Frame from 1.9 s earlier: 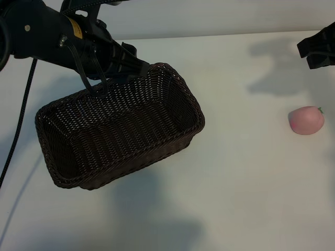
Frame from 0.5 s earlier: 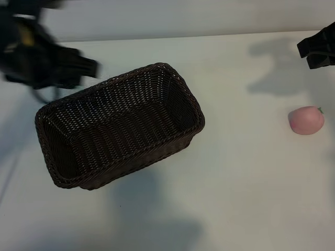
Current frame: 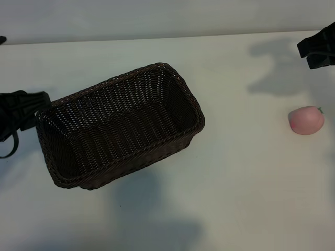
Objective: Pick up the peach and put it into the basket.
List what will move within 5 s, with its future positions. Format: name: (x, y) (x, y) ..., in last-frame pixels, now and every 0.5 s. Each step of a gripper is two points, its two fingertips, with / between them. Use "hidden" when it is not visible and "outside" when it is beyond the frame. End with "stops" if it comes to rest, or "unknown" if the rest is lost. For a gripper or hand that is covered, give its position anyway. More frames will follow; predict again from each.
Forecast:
dark brown wicker basket: (120, 126) (120, 126) (120, 126) (120, 127) (124, 123) (137, 110) (155, 90) (173, 84) (184, 98) (183, 102) (189, 102)
left gripper: (29, 128)/(19, 131) (56, 131)/(14, 149) (63, 142)/(25, 158) (69, 152)/(35, 166) (71, 151)/(50, 160) (78, 134)/(62, 140) (89, 108)/(74, 112) (105, 96)/(90, 98) (120, 105)/(106, 107) (122, 106)/(104, 109) (134, 98)/(85, 105)

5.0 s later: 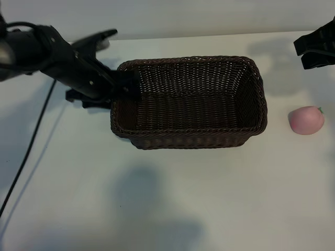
pink peach: (307, 120) (307, 120) (307, 120) (307, 120) (307, 120) (307, 120) (307, 120) (308, 121) (310, 114) (317, 90) (283, 81)
left gripper: (136, 100)/(88, 107) (111, 72)/(50, 77) (81, 64)/(23, 69) (63, 59)/(5, 65) (76, 63)/(15, 68) (89, 68)/(25, 71) (101, 72)/(37, 74) (103, 69)/(40, 72) (105, 66)/(42, 70) stops
right gripper: (307, 68)/(330, 65) (307, 69)/(330, 65) (315, 71)/(333, 67) (320, 73)/(334, 70) (319, 76)/(334, 72) (317, 78)/(334, 75) (311, 82)/(333, 80) (302, 105)/(326, 102) (301, 112)/(324, 109) (314, 87)/(332, 83) (283, 77)/(299, 72)

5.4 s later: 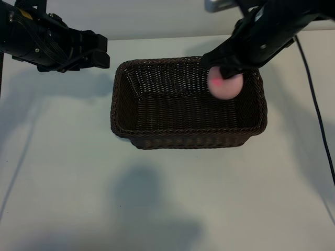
pink peach: (225, 82) (221, 95) (216, 108) (213, 119) stops
left gripper: (106, 67)/(42, 71) (106, 67)/(42, 71) (106, 67)/(42, 71) (102, 68)/(38, 70) (61, 68)/(16, 71) (12, 69)/(0, 76) outside outside outside outside outside
right gripper: (224, 78)/(243, 72) (220, 80)/(247, 73) (216, 81)/(251, 74) (226, 77)/(267, 68) (288, 51)/(316, 44) (323, 38)/(334, 31) outside outside outside outside outside

